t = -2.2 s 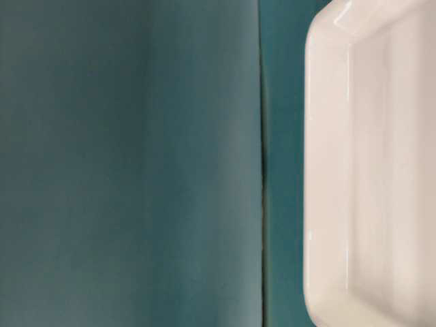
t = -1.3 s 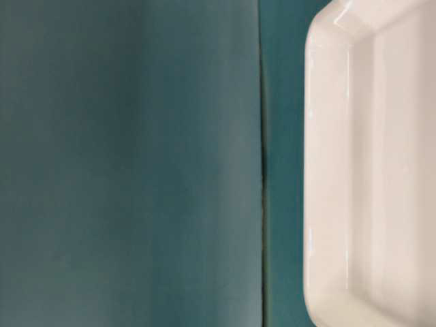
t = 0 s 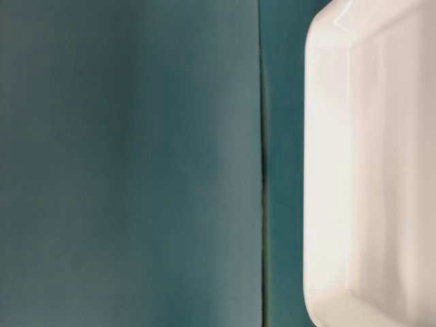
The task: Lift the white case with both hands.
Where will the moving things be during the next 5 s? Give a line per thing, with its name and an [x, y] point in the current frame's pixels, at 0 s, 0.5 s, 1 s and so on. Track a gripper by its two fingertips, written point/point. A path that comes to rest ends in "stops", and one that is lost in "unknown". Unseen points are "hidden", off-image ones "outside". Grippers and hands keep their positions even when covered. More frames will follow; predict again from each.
white case: [383, 166] [383, 166] [383, 166] [383, 166] [383, 166] [383, 166] [383, 166] [379, 166] [362, 164] [303, 162] [224, 161]
right gripper: outside outside outside [329, 10]/[331, 2] [343, 7]/[346, 2] [356, 6]/[361, 2] [363, 8]/[370, 4] [364, 8]/[373, 4] outside outside outside

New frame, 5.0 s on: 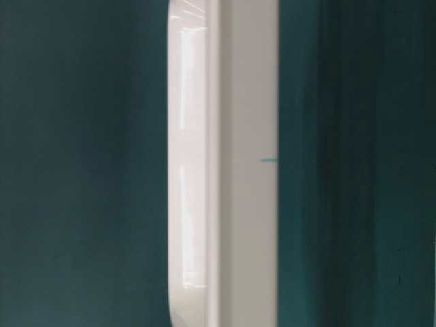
white case: [224, 161] [130, 157] [39, 146] hidden hidden hidden [104, 144] [211, 151] [293, 159] [348, 163] [373, 163]

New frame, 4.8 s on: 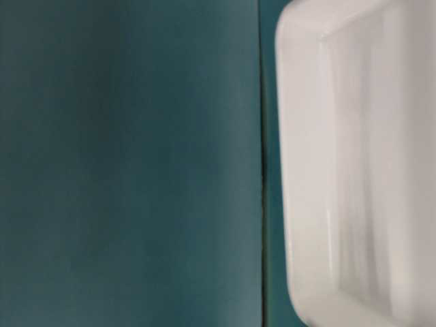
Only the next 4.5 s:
white case: [368, 163] [381, 161] [383, 159] [384, 171] [384, 177] stops

